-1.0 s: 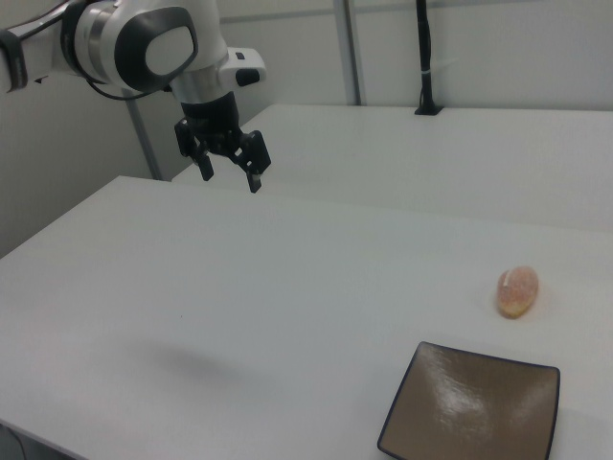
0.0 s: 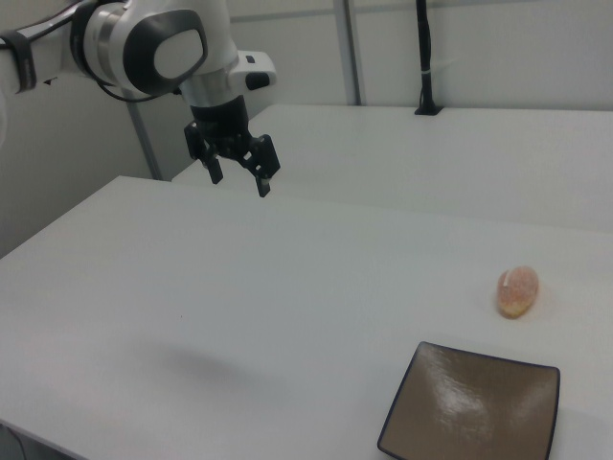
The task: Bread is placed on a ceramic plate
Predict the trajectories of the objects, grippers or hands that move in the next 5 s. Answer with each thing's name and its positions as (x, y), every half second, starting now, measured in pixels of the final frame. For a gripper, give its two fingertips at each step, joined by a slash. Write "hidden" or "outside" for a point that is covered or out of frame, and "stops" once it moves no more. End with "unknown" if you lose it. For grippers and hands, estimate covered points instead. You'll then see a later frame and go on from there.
oval bread roll: (517, 291) (517, 291) (517, 291) (517, 291) (517, 291) (517, 291) (516, 291) (513, 284) (503, 256) (494, 227) (476, 265)
gripper: (263, 193)/(220, 182) (310, 193)/(268, 181) (395, 184)/(353, 173) (468, 201)/(424, 191) (517, 240)/(472, 230) (534, 282)/(490, 271) (532, 296)/(490, 284) (521, 294)/(507, 291) (523, 272)/(509, 270) (501, 234)/(486, 232) (451, 234)/(435, 231)

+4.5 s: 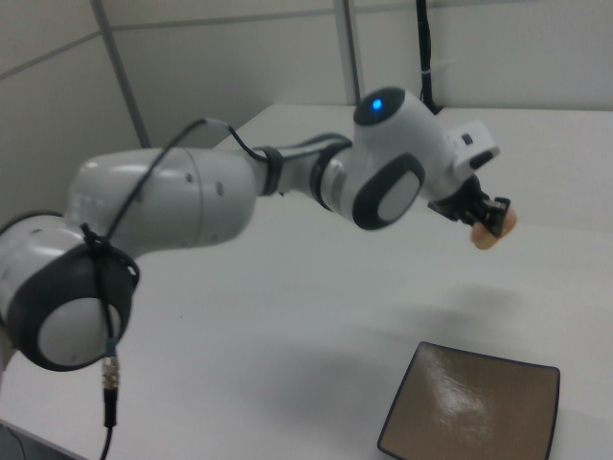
oval bread roll: (493, 226) (476, 267) (458, 307) (446, 349) (455, 396) (458, 416) stops
gripper: (500, 233)/(485, 231) (449, 235)/(433, 232) (432, 291)/(413, 286) (458, 354)/(434, 348) (474, 404)/(450, 398) (475, 431)/(443, 421) (490, 429)/(430, 411) (460, 328)/(398, 313) (347, 221)/(299, 203) (237, 179)/(198, 166) (220, 180)/(179, 170)

